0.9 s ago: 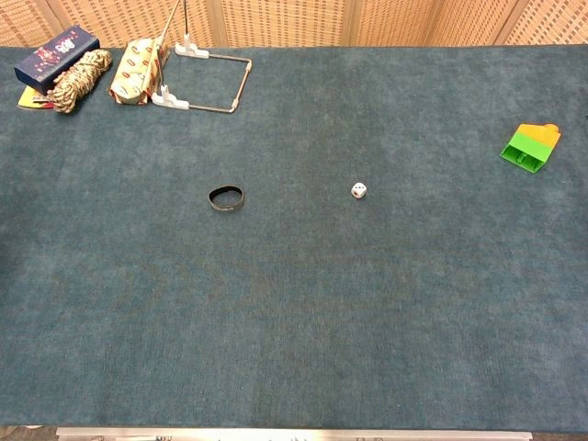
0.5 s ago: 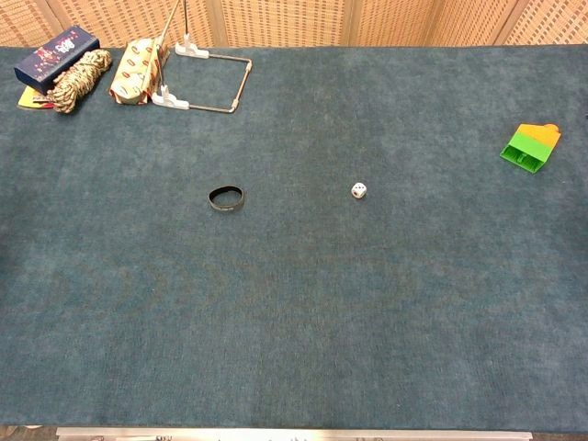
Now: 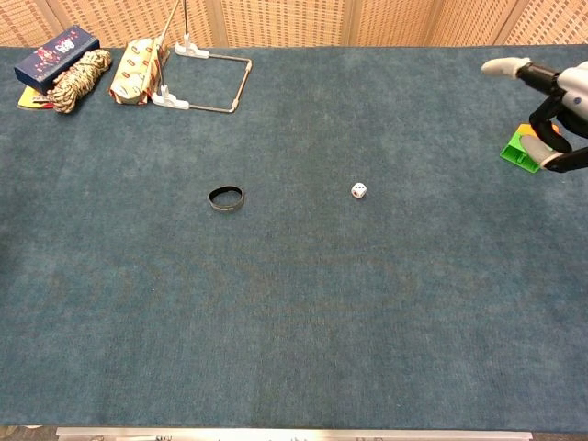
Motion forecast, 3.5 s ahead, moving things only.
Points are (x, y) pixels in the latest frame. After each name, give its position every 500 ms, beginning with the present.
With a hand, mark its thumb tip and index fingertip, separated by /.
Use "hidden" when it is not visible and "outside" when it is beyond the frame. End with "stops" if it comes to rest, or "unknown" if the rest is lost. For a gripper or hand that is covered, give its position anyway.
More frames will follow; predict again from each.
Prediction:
small white die: (358, 190) (358, 190) (358, 190) (358, 190) (358, 190) (351, 195) (347, 198) (347, 198)
robot hand: (524, 139)/(483, 68) (459, 151)/(407, 125) (423, 191)/(379, 175) (411, 194)/(373, 181) (401, 194)/(367, 182) (392, 199)/(355, 185) (410, 186)/(371, 156) (445, 162)/(407, 109)

